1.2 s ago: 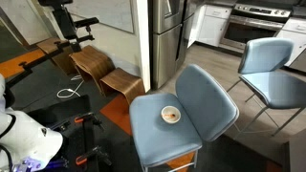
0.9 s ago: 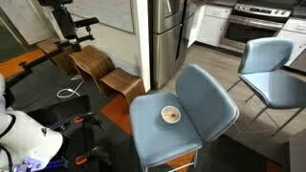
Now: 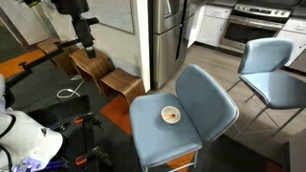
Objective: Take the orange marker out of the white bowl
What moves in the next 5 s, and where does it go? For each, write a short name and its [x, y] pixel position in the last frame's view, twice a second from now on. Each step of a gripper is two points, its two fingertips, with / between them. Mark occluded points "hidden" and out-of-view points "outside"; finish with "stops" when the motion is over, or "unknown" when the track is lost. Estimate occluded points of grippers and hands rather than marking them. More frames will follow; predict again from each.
gripper: [94, 56]/[89, 47] [135, 74]/[124, 63] [159, 89]/[149, 77] [172, 98]/[163, 87] [176, 107]/[167, 96] [174, 112]/[166, 102] [176, 116]/[168, 106] [173, 118]/[167, 112] [171, 120]/[167, 115] [172, 117]/[171, 116] [175, 114]/[174, 113]

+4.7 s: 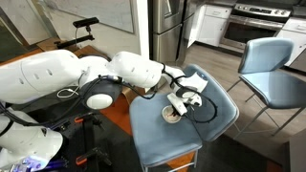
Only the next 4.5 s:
orange marker: [172, 114] [171, 111] [165, 112] [156, 120] [157, 120] [158, 123] [159, 127] [158, 130] stops
gripper: [174, 116]/[173, 114] [172, 112]/[171, 111] [167, 113]/[166, 112] [156, 123]/[155, 121] [150, 124]/[150, 122] [162, 126]/[162, 124] [160, 129]/[161, 127] [158, 131]/[159, 129] [157, 131]/[163, 124] unknown

